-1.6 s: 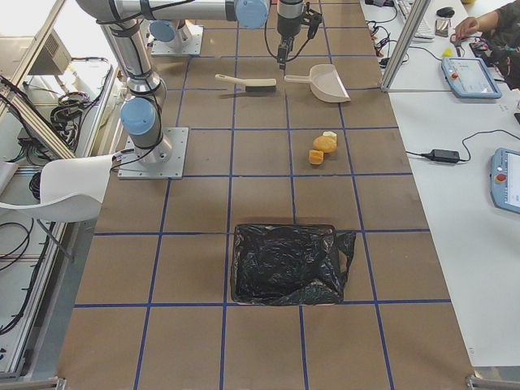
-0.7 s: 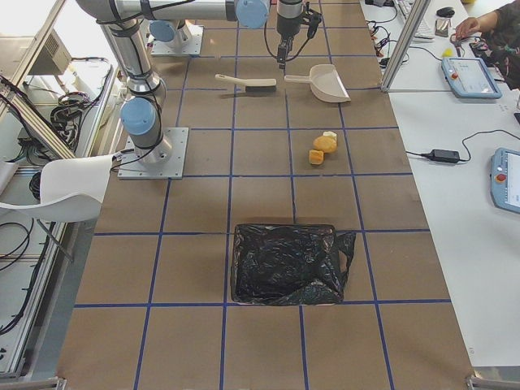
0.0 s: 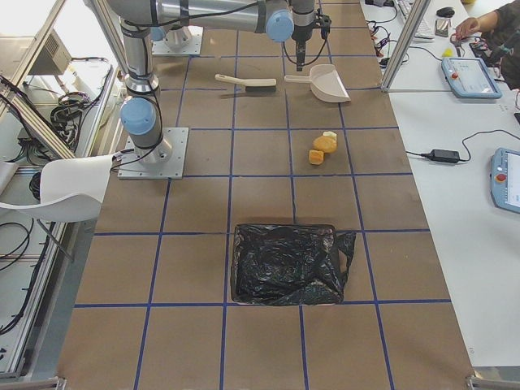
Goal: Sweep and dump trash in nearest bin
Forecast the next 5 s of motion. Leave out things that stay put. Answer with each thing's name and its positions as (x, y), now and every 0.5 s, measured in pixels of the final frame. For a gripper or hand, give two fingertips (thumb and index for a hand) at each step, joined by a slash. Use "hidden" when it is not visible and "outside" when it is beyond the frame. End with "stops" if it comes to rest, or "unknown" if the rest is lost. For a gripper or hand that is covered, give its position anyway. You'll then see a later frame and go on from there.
beige hand brush: (249, 83) (249, 83) (249, 83) (249, 83) (250, 82) (250, 81) (252, 74) (254, 59) hidden hidden hidden
beige dustpan: (324, 83) (324, 83) (324, 83) (324, 83) (324, 83) (324, 83) (324, 83) (324, 83) (323, 87) (321, 93) (320, 99)
robot's left gripper: (261, 18)/(259, 30) (244, 53)/(242, 66) (236, 74)/(233, 87) (234, 76)/(231, 89) (232, 82)/(231, 86) (232, 81)/(232, 84) (233, 75)/(232, 78) (237, 61)/(237, 64) (259, 48)/(260, 51) (281, 36)/(282, 39) (285, 18)/(286, 20)
robot's right gripper: (299, 54)/(299, 70) (306, 62)/(306, 77) (304, 61)/(303, 77) (301, 62)/(300, 78) (299, 69)/(302, 83) (298, 71)/(301, 85) (297, 73)/(300, 85) (296, 76)/(298, 85) (297, 78)/(299, 84) (305, 75)/(307, 80) (307, 78)/(309, 84)

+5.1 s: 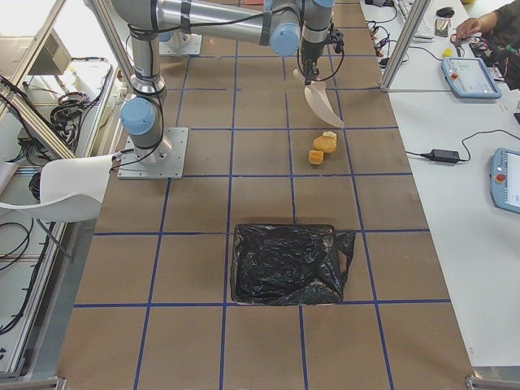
beige hand brush: hidden hidden hidden hidden hidden (306, 41) (307, 48) (307, 57) (307, 65) (307, 73) (306, 81)
beige dustpan: (319, 101) (322, 98) (324, 96) (325, 108) (326, 131) (327, 154) (319, 162) (311, 168) (305, 174) (306, 177) (307, 181)
robot's left gripper: (283, 17)/(284, 19) (283, 16)/(283, 18) (283, 18)/(284, 21) (283, 20)/(284, 22) (283, 24)/(284, 27) (285, 41)/(286, 44) (284, 52)/(285, 55) (285, 60)/(286, 63) (287, 66)/(287, 69) (286, 75)/(286, 78) (287, 81)/(287, 83)
robot's right gripper: (305, 78)/(307, 84) (300, 70)/(302, 76) (303, 70)/(306, 76) (312, 84)/(315, 91) (313, 112)/(318, 118) (302, 142)/(309, 149) (289, 160)/(296, 166) (281, 168)/(289, 173) (282, 176)/(290, 181) (283, 180)/(291, 185) (285, 186)/(293, 191)

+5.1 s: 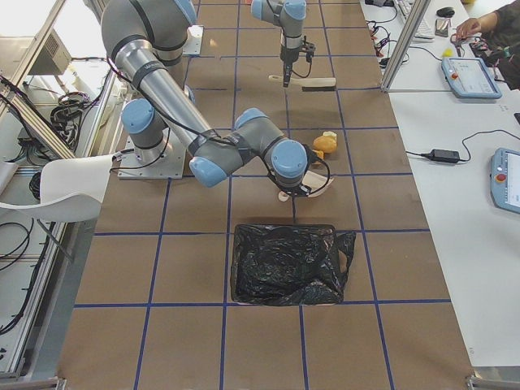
beige hand brush: (306, 83) (308, 100) (309, 115) (313, 119) (317, 122) (315, 127) (312, 132) (309, 137) (296, 151) (285, 149) (277, 140)
round orange bun: (324, 144) (324, 144) (324, 144) (324, 144) (324, 144) (325, 146) (325, 150) (326, 154) (323, 166) (321, 172) (320, 176)
robot's left gripper: (287, 83)/(287, 85) (290, 98)/(289, 102) (290, 113)/(289, 116) (295, 116)/(296, 119) (299, 123)/(299, 126) (299, 121)/(299, 125) (296, 124)/(295, 128) (288, 133)/(288, 137) (278, 148)/(276, 151) (267, 151)/(264, 154) (257, 133)/(255, 136)

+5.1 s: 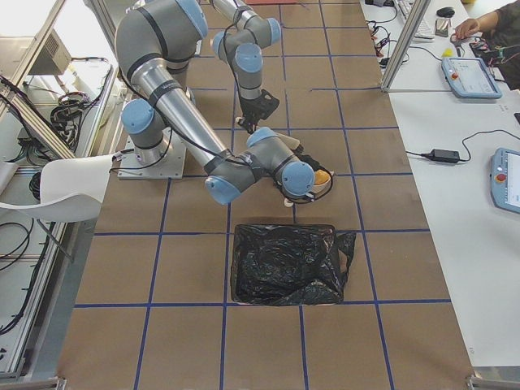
beige hand brush: (275, 138) (267, 114) (259, 91) (255, 84) stops
beige dustpan: (307, 179) (310, 177) (313, 175) (313, 173) (314, 172) (316, 172) (318, 172) (305, 185) (278, 209) (251, 233) (238, 245)
round orange bun: (319, 176) (322, 174) (325, 172) (327, 170) (329, 170) (333, 171) (336, 172) (325, 188) (299, 217) (274, 245) (262, 260)
orange-crusted bread chunk: hidden hidden (311, 171) (312, 171) (314, 171) (316, 172) (318, 173) (305, 187) (277, 212) (250, 238) (237, 250)
small pale yellow bread piece: hidden hidden (318, 165) (320, 163) (322, 162) (325, 163) (328, 164) (317, 179) (294, 204) (271, 230) (260, 242)
person's hand: (461, 37)/(456, 37) (461, 37)/(456, 37) (461, 37)/(456, 37) (461, 37)/(456, 37) (461, 37)/(456, 37) (461, 37)/(456, 37) (461, 37)/(456, 37) (462, 36)/(456, 37) (463, 36)/(457, 37) (464, 36)/(458, 37) (472, 37)/(469, 40)
robot's left gripper: (256, 129)/(253, 132) (253, 101)/(251, 104) (242, 87)/(241, 90) (234, 83)/(233, 86) (237, 82)/(237, 84) (238, 83)/(238, 85) (238, 83)/(238, 85) (238, 82)/(238, 86) (241, 79)/(241, 86) (252, 71)/(251, 81) (268, 44)/(269, 54)
robot's right gripper: (289, 191)/(297, 194) (294, 188)/(302, 191) (297, 185)/(305, 188) (298, 182)/(306, 186) (297, 181)/(306, 184) (297, 181)/(306, 184) (298, 180)/(307, 185) (286, 193)/(295, 199) (248, 219)/(256, 226) (203, 242)/(208, 253) (182, 253)/(185, 265)

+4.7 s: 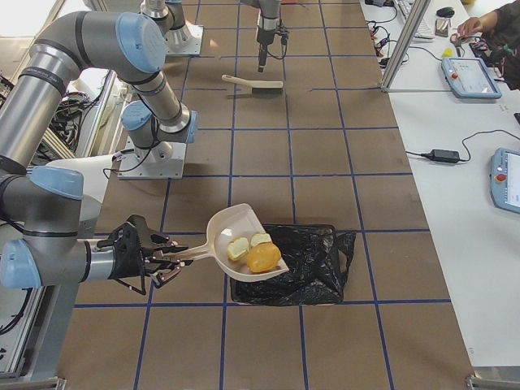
beige dustpan: (239, 244) (238, 246) (237, 248) (243, 247) (249, 245) (254, 244) (254, 238) (254, 233) (275, 207) (304, 172) (319, 142)
round orange bun: (263, 258) (261, 262) (260, 265) (271, 264) (282, 262) (292, 260) (292, 257) stops
orange-crusted bread chunk: (238, 249) (236, 251) (235, 253) (246, 249) (256, 245) (265, 242) hidden hidden hidden (265, 252) (265, 252)
small pale yellow bread piece: (261, 241) (259, 244) (258, 247) (266, 246) (274, 245) (280, 244) stops
person's hand: (464, 36)/(458, 37) (478, 37)/(477, 42) (490, 39)/(494, 46) (488, 38)/(489, 42) (486, 38)/(485, 38) (484, 37)/(481, 35) (483, 36)/(479, 33) stops
robot's left gripper: (261, 62)/(261, 72) (273, 29)/(274, 39) (280, 7)/(282, 16) outside/(275, 7) outside/(274, 4) outside/(275, 1) outside stops
robot's right gripper: (189, 250)/(194, 261) (180, 252)/(183, 264) (188, 249)/(191, 261) (195, 247)/(198, 259) (205, 240)/(209, 253) (219, 234)/(223, 247) (209, 237)/(213, 250) (214, 227)/(217, 240) (244, 192)/(249, 203) (281, 153)/(286, 163) (308, 121)/(312, 130)

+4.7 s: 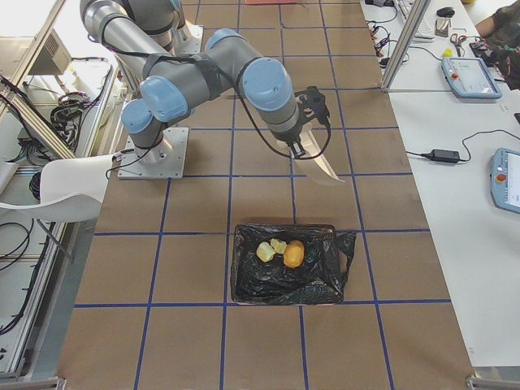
beige dustpan: (317, 158) (320, 130) (324, 102) (327, 81) (329, 77) (328, 77) (326, 80) (325, 82) (324, 83) (324, 83) hidden
robot's right gripper: (295, 139)/(299, 149) (313, 105)/(317, 113) (316, 68)/(319, 76) (313, 57)/(315, 62) (313, 55)/(315, 60) (316, 57)/(318, 62) (315, 57)/(318, 62) (315, 56)/(318, 62) (315, 53)/(320, 64) (327, 66)/(332, 82) (335, 88)/(337, 105)

